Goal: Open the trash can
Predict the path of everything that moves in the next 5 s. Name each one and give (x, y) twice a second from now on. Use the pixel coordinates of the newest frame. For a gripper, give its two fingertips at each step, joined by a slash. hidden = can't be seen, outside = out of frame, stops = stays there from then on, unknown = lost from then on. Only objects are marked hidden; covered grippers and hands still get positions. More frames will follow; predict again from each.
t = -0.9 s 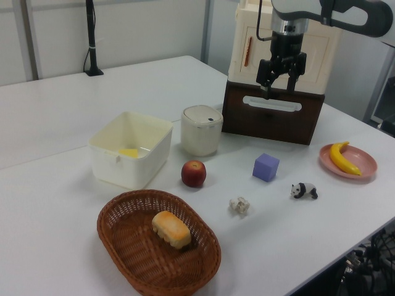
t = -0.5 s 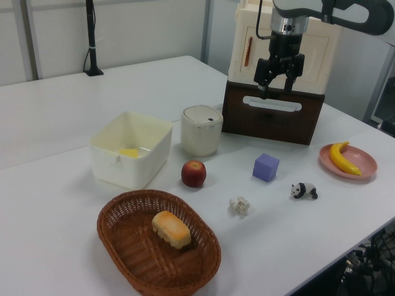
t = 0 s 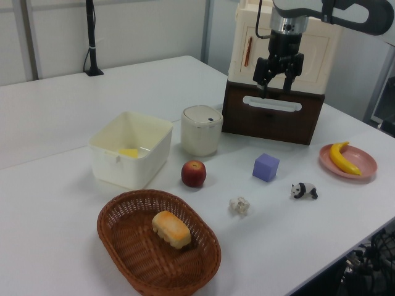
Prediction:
gripper: (286, 92)/(263, 97) (261, 89)/(250, 91) (234, 94)/(234, 94) (223, 94)/(223, 94) (211, 104)/(210, 104) (211, 108)/(211, 108) (210, 114)/(210, 114) (210, 116)/(210, 116) (210, 117)/(210, 118) (210, 118)/(210, 118) (212, 100)/(211, 100)

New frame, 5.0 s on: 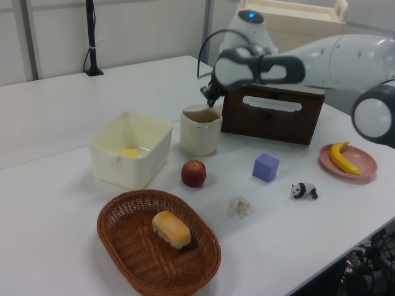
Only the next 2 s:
cream trash can lid: (201, 109) (197, 97) stops
gripper: (211, 102)/(211, 103) (239, 93)/(228, 95) (271, 98)/(247, 103) (285, 93)/(261, 97) (283, 94)/(259, 98)

